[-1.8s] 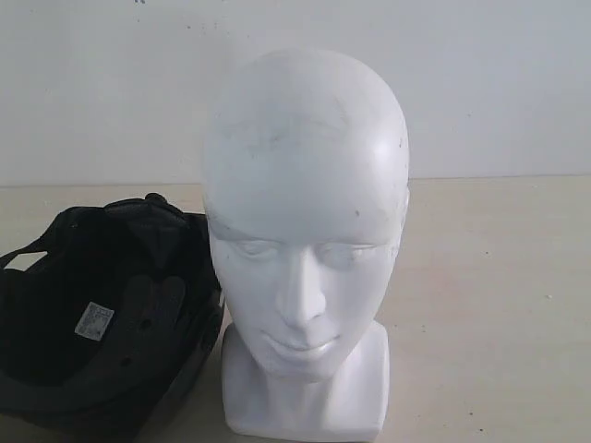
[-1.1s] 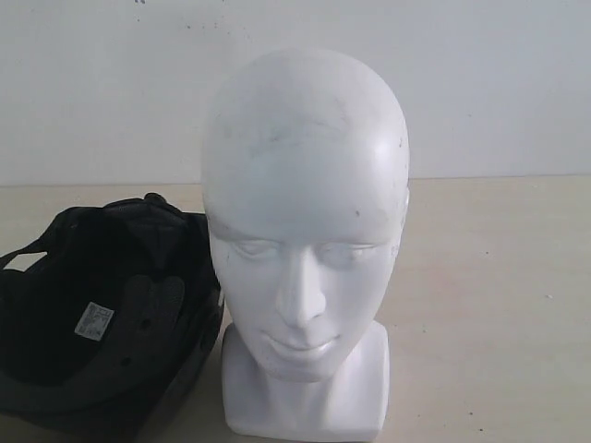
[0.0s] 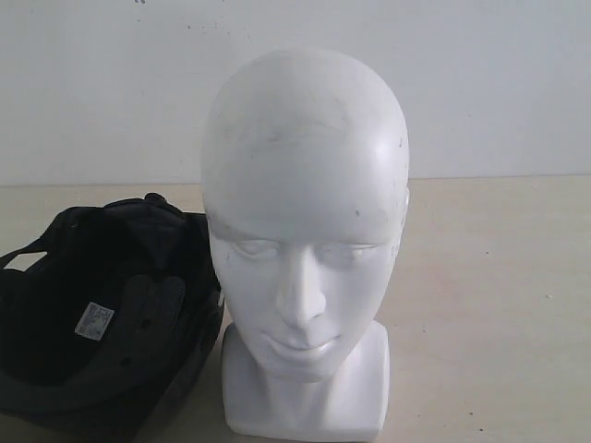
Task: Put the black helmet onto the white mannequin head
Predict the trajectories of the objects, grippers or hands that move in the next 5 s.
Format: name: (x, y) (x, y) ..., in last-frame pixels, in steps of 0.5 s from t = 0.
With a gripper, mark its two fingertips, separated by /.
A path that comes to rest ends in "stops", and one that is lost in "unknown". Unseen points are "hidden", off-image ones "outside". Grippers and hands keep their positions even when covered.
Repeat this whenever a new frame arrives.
black helmet with tinted visor: (97, 316) (97, 316) (97, 316) (97, 316) (96, 314) (96, 313) (80, 310) (50, 296) (31, 232) (12, 109) (5, 35)
left gripper: outside (94, 362)/(90, 397) (144, 303)/(140, 336) (172, 290)/(158, 326) (185, 298)/(183, 332) (198, 308)/(213, 337) (184, 297)/(205, 318) (136, 256)/(150, 268) (111, 231)/(125, 242) outside outside

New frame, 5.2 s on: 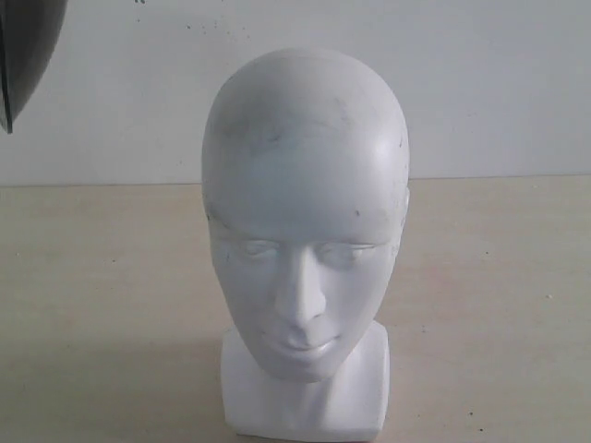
black helmet with tinted visor: (5, 18) (14, 3) (41, 1) (124, 0) (361, 0) (467, 7) (462, 46) (447, 73) (436, 68) (421, 62) (401, 61)

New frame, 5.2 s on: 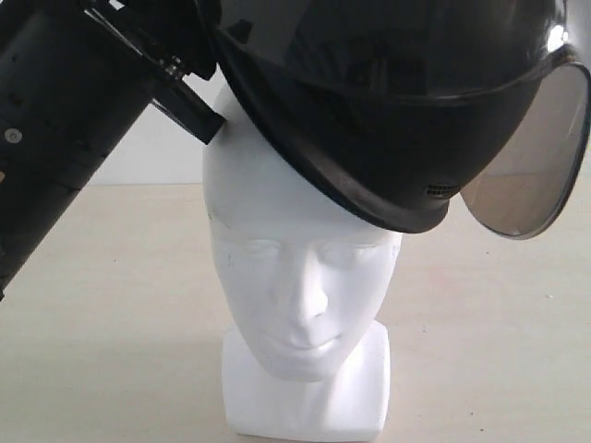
black helmet with tinted visor: (392, 60) (374, 78) (344, 153) (330, 174) (323, 177) (323, 177) (323, 177) (324, 177) (328, 175) (335, 169) (342, 163)
left gripper: (245, 0)/(254, 0) (211, 0)/(220, 0) (191, 59)/(200, 70) (139, 131)/(147, 144) (97, 187)/(104, 202) (127, 187)/(138, 208) (83, 79)/(91, 107) (118, 97)/(121, 137) (174, 161)/(174, 207) (182, 165)/(182, 206) (190, 170)/(190, 205)

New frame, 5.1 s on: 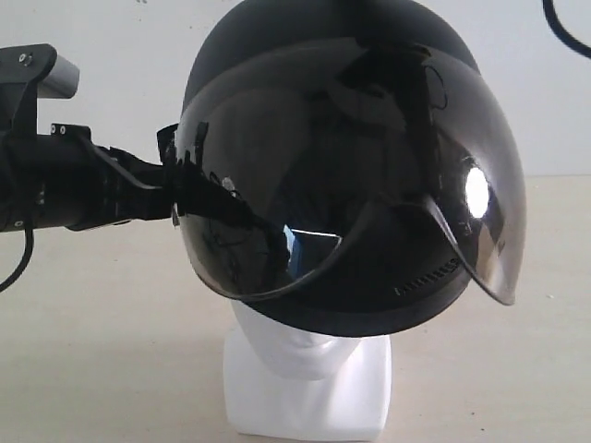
black helmet with tinted visor: (344, 162) (338, 150) (327, 144) (316, 139) (308, 136) (305, 135) (299, 137) (294, 141) (303, 148) (313, 160) (313, 163)
left gripper: (192, 171)/(192, 205) (189, 164)/(189, 192) (172, 162)/(171, 186) (154, 160)/(153, 179) (144, 159)/(142, 175) outside (247, 0)/(238, 7) (264, 0)/(257, 6) (287, 3)/(283, 13) (299, 6)/(294, 19) (284, 4)/(279, 11)

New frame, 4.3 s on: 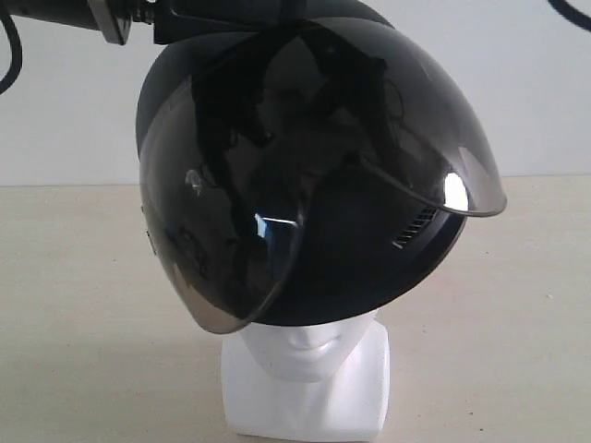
black helmet with tinted visor: (313, 159) (313, 162) (313, 165) (313, 169) (310, 175) (307, 189) (306, 191) (306, 191) (307, 191) stops
left gripper: (305, 7)/(300, 22) (290, 5)/(285, 14) (275, 2)/(270, 6) (266, 0)/(262, 0) (282, 0)/(277, 0) (291, 0)/(286, 0) (291, 0)/(286, 0) (230, 0)/(226, 5) (170, 34)/(167, 49) (146, 99)/(144, 123) (151, 79)/(148, 105)
right gripper: outside outside outside (286, 20)/(301, 38) (295, 35)/(312, 59) (284, 100)/(299, 132) (314, 272)/(329, 306) outside outside (427, 51)/(436, 75) (435, 70)/(445, 95)

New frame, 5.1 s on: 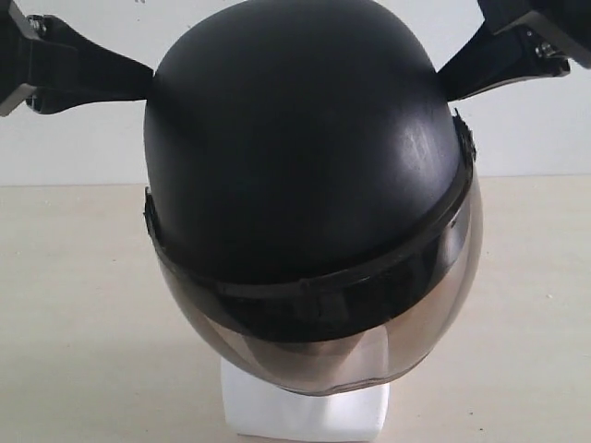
black helmet with tinted visor: (311, 191) (305, 191) (299, 192) (289, 192) (294, 193) (299, 193) stops
left gripper: (153, 71)/(151, 97) (191, 39)/(187, 54) (228, 6)/(224, 11) (253, 0)/(248, 0) outside outside outside outside outside outside outside
right gripper: (437, 75)/(447, 101) (439, 91)/(450, 118) (441, 107)/(453, 136) (443, 128)/(453, 158) (461, 88)/(469, 113) outside outside outside outside outside outside

